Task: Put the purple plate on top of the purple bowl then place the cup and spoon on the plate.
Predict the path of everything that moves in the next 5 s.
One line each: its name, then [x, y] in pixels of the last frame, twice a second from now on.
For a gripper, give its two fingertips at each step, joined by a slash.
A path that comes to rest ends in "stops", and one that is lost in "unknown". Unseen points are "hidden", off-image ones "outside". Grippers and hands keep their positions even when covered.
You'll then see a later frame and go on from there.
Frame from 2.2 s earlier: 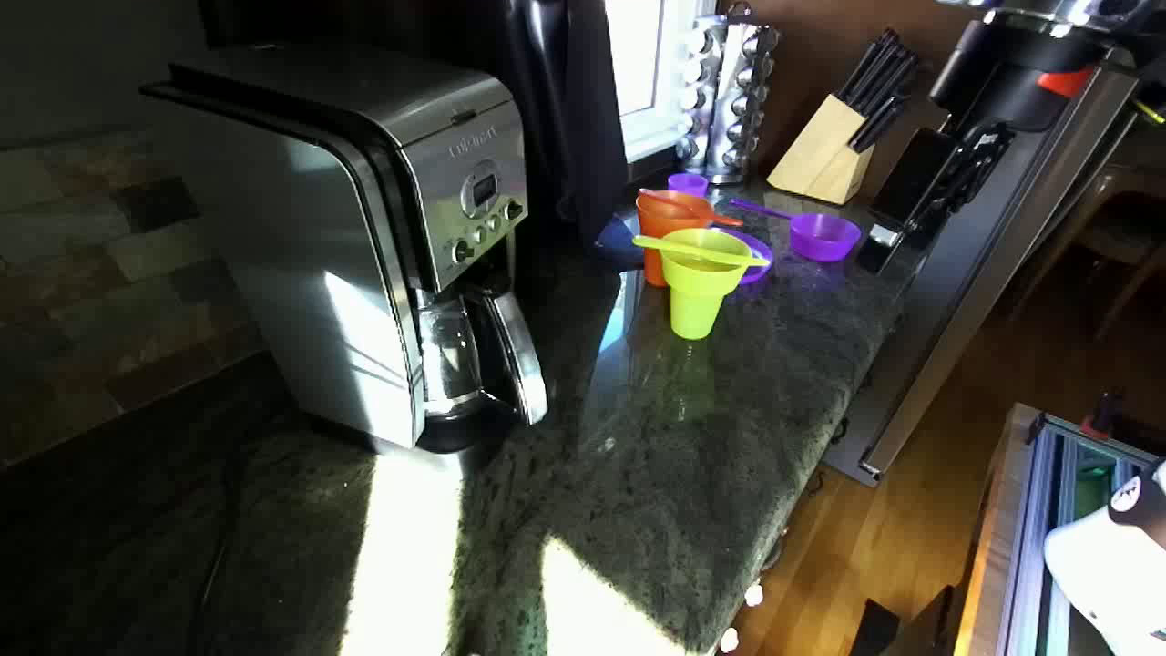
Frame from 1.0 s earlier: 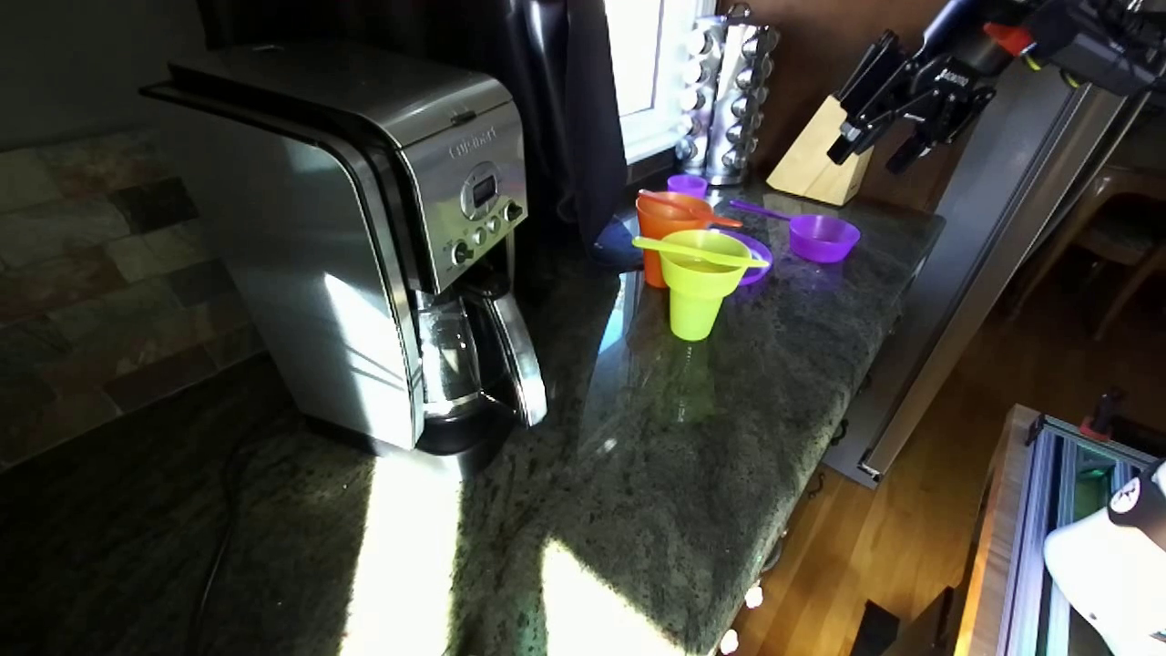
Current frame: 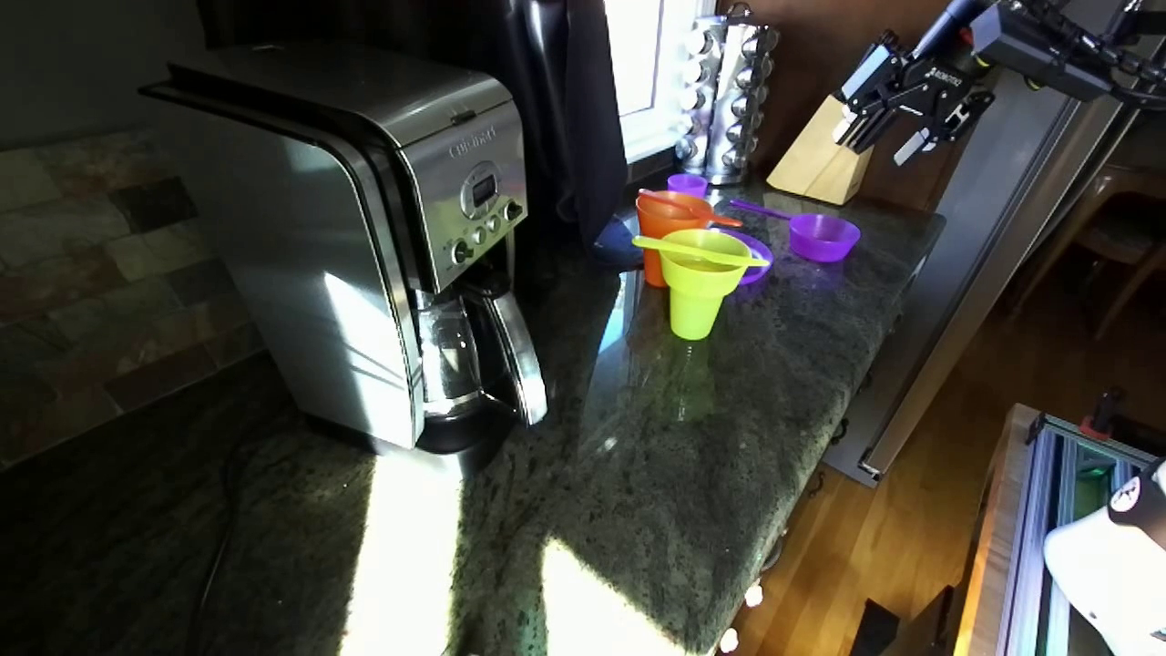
purple plate: [722, 255] [722, 255] [722, 255] [722, 255] [722, 255] [722, 255] [722, 255] [716, 253] [710, 248] [723, 233] [759, 218]
gripper: [895, 162]/[838, 143] [853, 165]/[799, 150] [819, 196]/[768, 191] [807, 221]/[757, 219] [793, 236]/[744, 233] [788, 249]/[739, 246] [785, 254]/[739, 252] [772, 264]/[751, 263] [759, 254]/[756, 254] [766, 232]/[764, 232] [809, 206]/[806, 206]

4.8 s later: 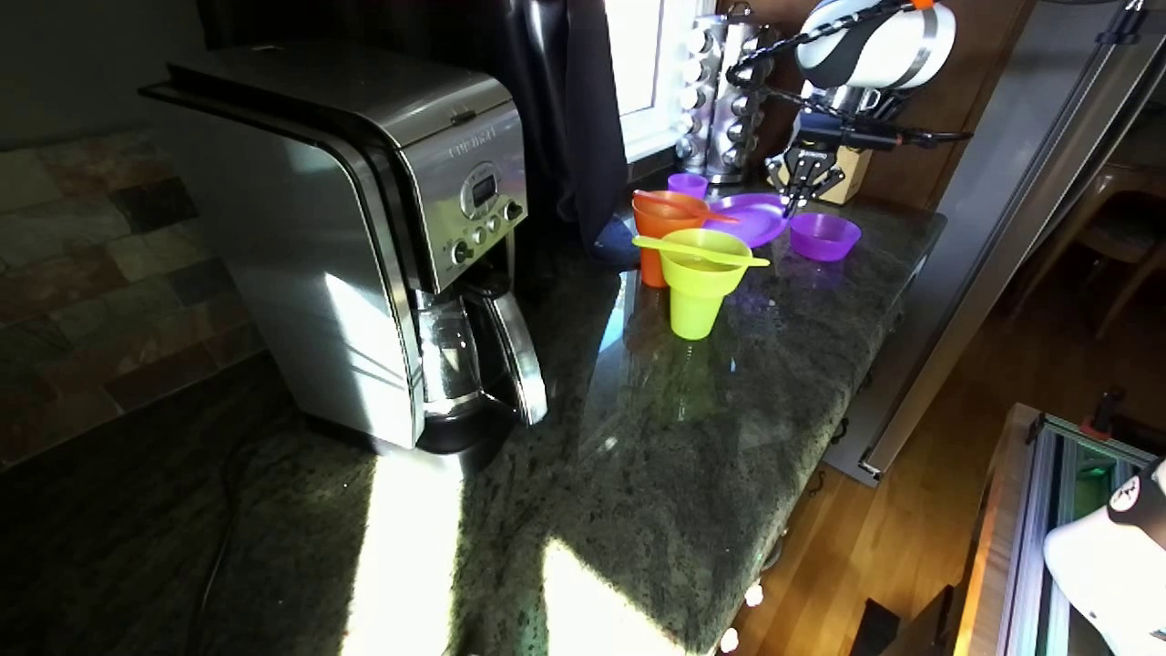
purple plate: [741, 220] [784, 215] [823, 209] [831, 207] [833, 209] [823, 217] stops
gripper: [788, 217]/[786, 217] [839, 197]/[837, 197] [875, 202]/[873, 202] [885, 201]/[883, 201] [882, 205]/[880, 204] [865, 213]/[863, 212] [862, 216]/[860, 215] [860, 218]/[859, 218] [874, 221]/[852, 214] [895, 207]/[856, 195] [893, 196]/[854, 183]

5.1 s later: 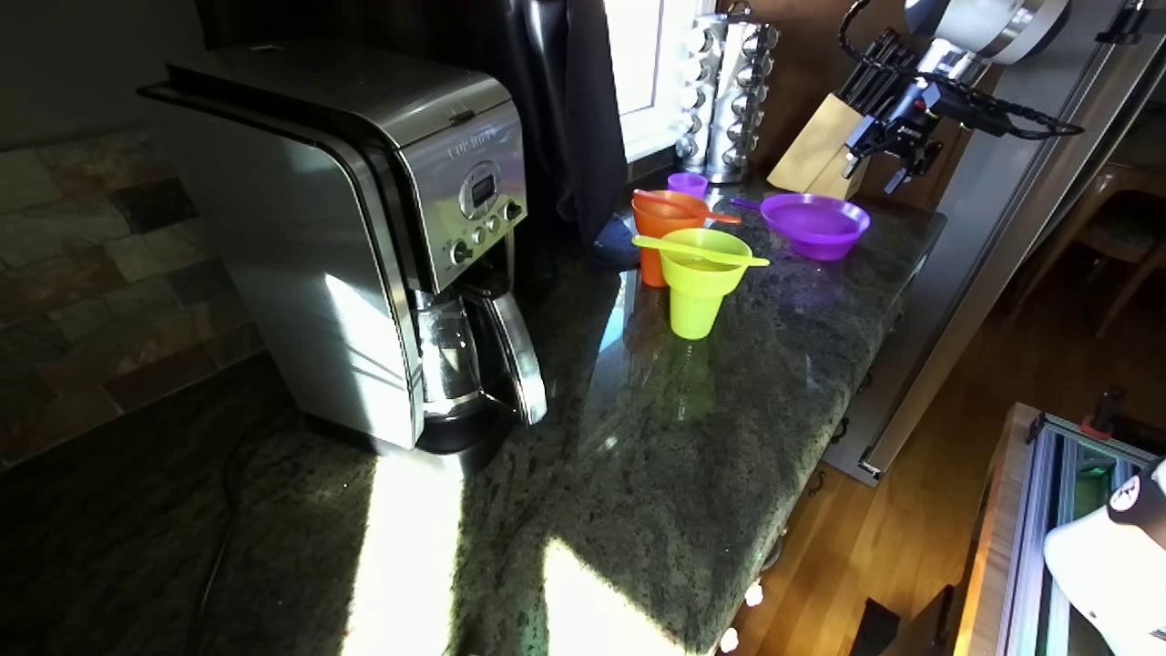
purple cup: [687, 197] [687, 197] [687, 197] [687, 197] [687, 197] [687, 197] [687, 197] [687, 197] [689, 194] [699, 183] [724, 170]
gripper: [888, 193]/[848, 180] [851, 181]/[810, 166] [804, 148]/[764, 135] [799, 147]/[759, 135] [771, 137]/[731, 131] [747, 149]/[709, 151] [736, 166]/[699, 170] [718, 184]/[692, 187] [710, 189]/[704, 190] [716, 179]/[714, 179] [740, 154]/[738, 154]

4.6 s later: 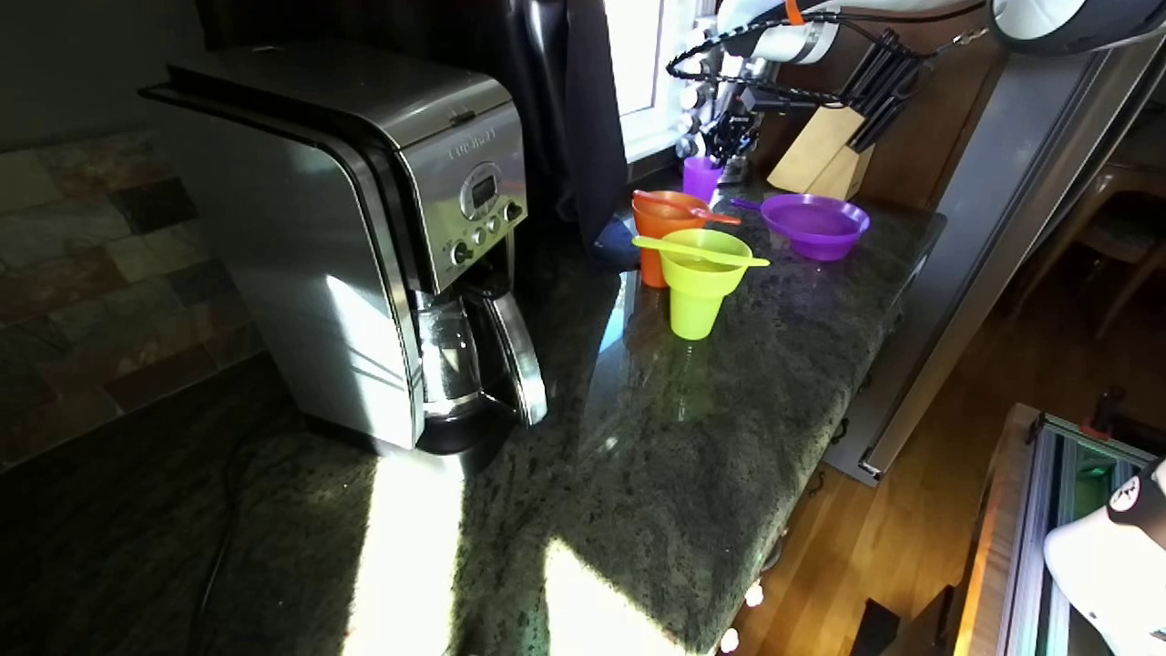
purple cup: [701, 180] [730, 168] [760, 161] [793, 170] [821, 182] [831, 201] [838, 205] [850, 206] [861, 206] [854, 204] [839, 202]
gripper: [719, 173]/[717, 174] [746, 152]/[744, 151] [776, 153]/[774, 153] [816, 155]/[815, 155] [834, 170]/[833, 171] [839, 187]/[838, 187] [846, 192]/[845, 193] [858, 191]/[857, 192] [869, 192]/[869, 193] [863, 191]/[862, 192] [846, 190]/[845, 190]

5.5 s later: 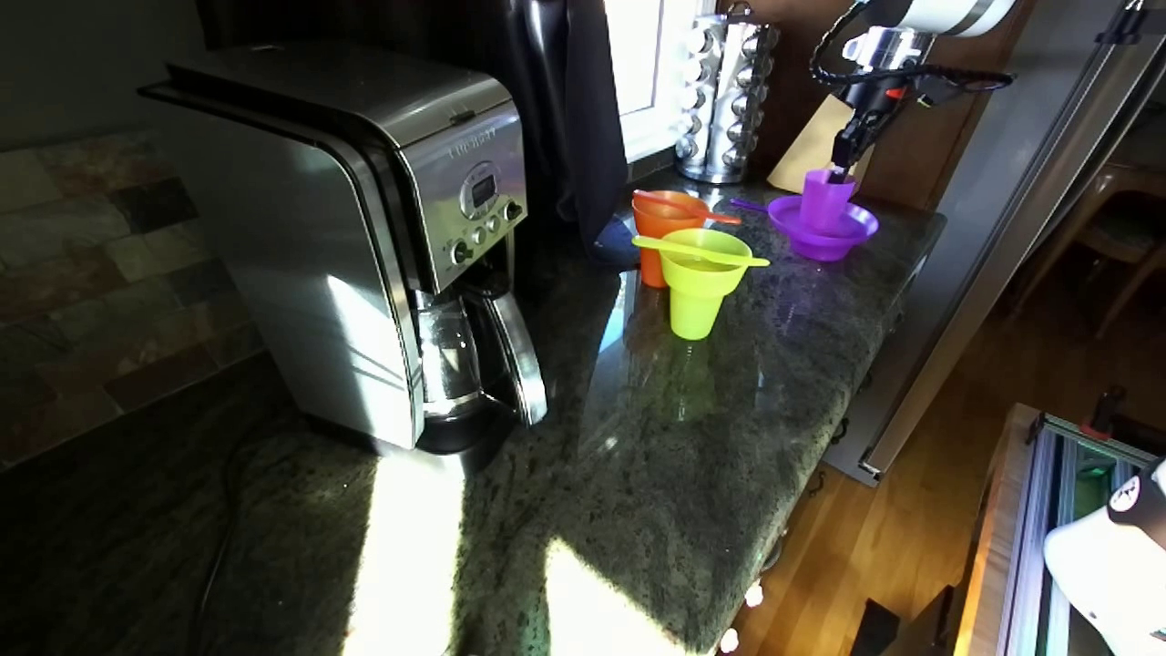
gripper: [836, 187]/[835, 187] [830, 189]/[829, 190] [828, 190]/[823, 193] [839, 172]/[821, 179] [840, 142]/[806, 143] [815, 141]/[776, 142] [806, 144]/[772, 150] [802, 144]/[775, 155] [797, 153]/[783, 169] [783, 168]/[772, 183] [780, 172]/[764, 186]

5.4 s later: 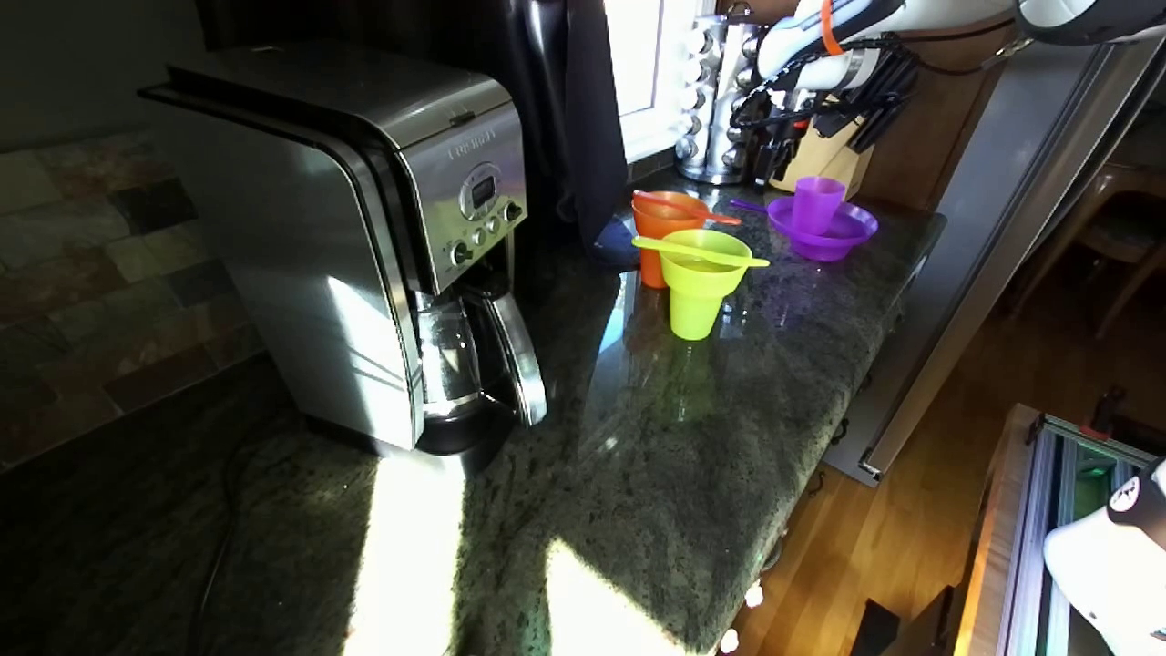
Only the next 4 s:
purple spoon: [767, 211] [767, 211] [767, 211] [767, 211] [766, 212] [767, 201] [771, 175] [782, 164] [799, 164]
gripper: [778, 179]/[761, 194] [776, 190]/[758, 203] [769, 200]/[756, 209] [768, 198]/[752, 210] [760, 209]/[755, 213] [759, 207]/[756, 209] [763, 173]/[759, 176] [771, 154]/[768, 157] [790, 159]/[787, 162]

